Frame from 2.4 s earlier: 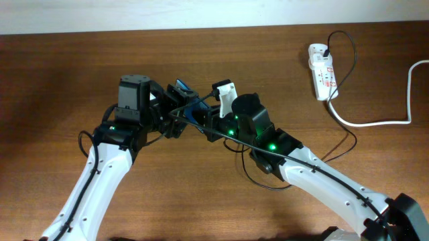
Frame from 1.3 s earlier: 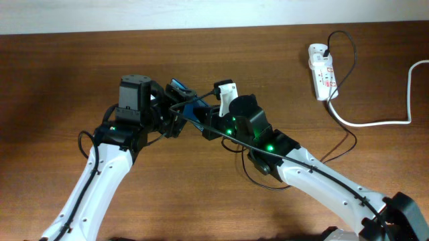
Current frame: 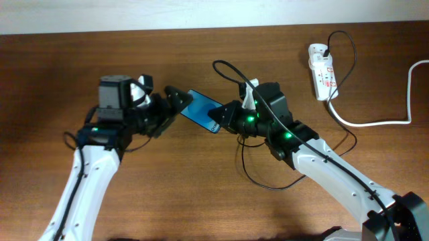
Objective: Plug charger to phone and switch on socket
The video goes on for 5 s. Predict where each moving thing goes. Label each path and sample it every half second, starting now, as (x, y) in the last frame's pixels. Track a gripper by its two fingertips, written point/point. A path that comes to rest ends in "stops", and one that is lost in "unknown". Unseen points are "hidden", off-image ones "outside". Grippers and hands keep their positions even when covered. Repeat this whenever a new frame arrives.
blue-screen Galaxy phone: (203, 111) (202, 114) (200, 117) (196, 111) (192, 106) (189, 107) stops
robot's left gripper: (176, 117)/(193, 97) (140, 143)/(162, 125) (138, 142)/(158, 120) (160, 149)/(164, 114) (177, 130)/(174, 96) (182, 117)/(180, 90) (180, 112)/(179, 94) (181, 109)/(180, 98) (182, 110)/(181, 100) (182, 107)/(182, 103) (184, 107)/(184, 106)
robot's right gripper: (211, 113)/(211, 114) (212, 117)/(212, 117) (210, 119)/(210, 119) (206, 111)/(206, 111) (203, 108)/(203, 108) (198, 110)/(198, 111) (194, 110)/(194, 111) (191, 112)/(191, 113) (192, 112)/(192, 112) (194, 109)/(194, 110) (196, 111)/(196, 112)

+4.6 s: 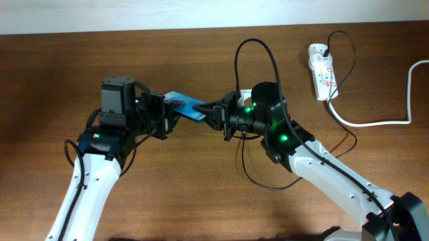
blue-screen Galaxy phone: (186, 106) (186, 109) (185, 112) (178, 120) (178, 124) (188, 118) (197, 115) (198, 116) stops
robot's left gripper: (183, 107)/(182, 103) (184, 107)/(184, 107) (180, 111)/(180, 111) (173, 121)/(173, 121) (172, 117)/(173, 117) (187, 111)/(187, 111) (197, 111)/(198, 111) (198, 111)/(198, 111) (197, 112)/(198, 112) stops
robot's right gripper: (194, 110)/(194, 110) (196, 110)/(197, 114) (197, 114)/(200, 128) (208, 122)/(221, 139) (217, 120)/(239, 131) (240, 118)/(263, 129) (240, 125)/(264, 135) (239, 116)/(268, 120) (239, 129)/(267, 133) (239, 131)/(268, 135) (237, 126)/(266, 130)

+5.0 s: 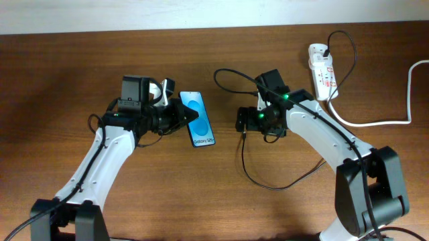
blue-screen Galaxy phone: (197, 119) (197, 120) (196, 120) (196, 121) (196, 122) (196, 114) (190, 104) (189, 96) (195, 87) (194, 82) (189, 81)
black charger cable plug: (244, 136) (244, 136) (244, 136) (244, 136) (244, 136) (241, 137) (227, 147) (206, 151) (204, 146) (201, 139) (198, 138)
robot's left gripper: (197, 115)/(197, 115) (196, 115)/(196, 115) (196, 116)/(196, 116) (196, 116)/(196, 116) (196, 119)/(196, 118) (195, 109)/(195, 109) (192, 103)/(192, 103) (189, 92)/(189, 92) (195, 82)/(195, 82) (194, 79)/(194, 78) (193, 77)/(193, 77)
robot's right gripper: (237, 126)/(266, 130) (239, 136)/(259, 140) (237, 137)/(252, 143) (237, 140)/(246, 144) (242, 144)/(242, 144) (238, 143)/(238, 143) (227, 162)/(228, 162) (209, 162)/(209, 162) (206, 158)/(206, 158) (203, 151)/(203, 151) (197, 150)/(197, 150)

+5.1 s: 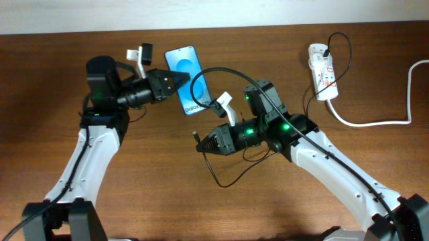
blue-screen Galaxy phone: (188, 80) (186, 80) (186, 80) (186, 81) (186, 82) (187, 82) (186, 84) (182, 86) stops
black charger cable plug: (197, 137) (196, 124) stops
robot's left gripper: (188, 76)/(188, 76) (185, 76)/(185, 76) (185, 77)/(186, 77) (186, 77)/(186, 77) (186, 78)/(186, 78) (186, 79)/(186, 78) (186, 79)/(186, 78) (176, 82)/(176, 81) (176, 82)/(176, 81) (176, 82)/(176, 81) (180, 82)/(180, 82)
robot's right gripper: (198, 149)/(198, 149) (197, 133)/(198, 133) stops

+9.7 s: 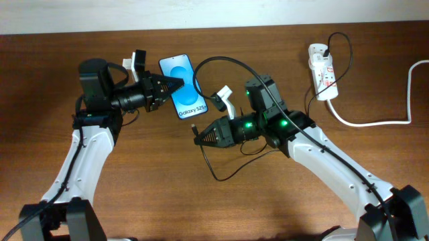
black charger cable plug: (195, 130) (199, 128) (202, 125) (201, 123) (198, 123) stops
robot's right gripper: (196, 141)/(196, 141) (205, 138)/(205, 138) (203, 136)/(203, 136) (201, 134)/(202, 134) (198, 135)/(198, 135) (198, 132)/(198, 132) (198, 132)/(198, 132) (198, 133)/(198, 133) stops

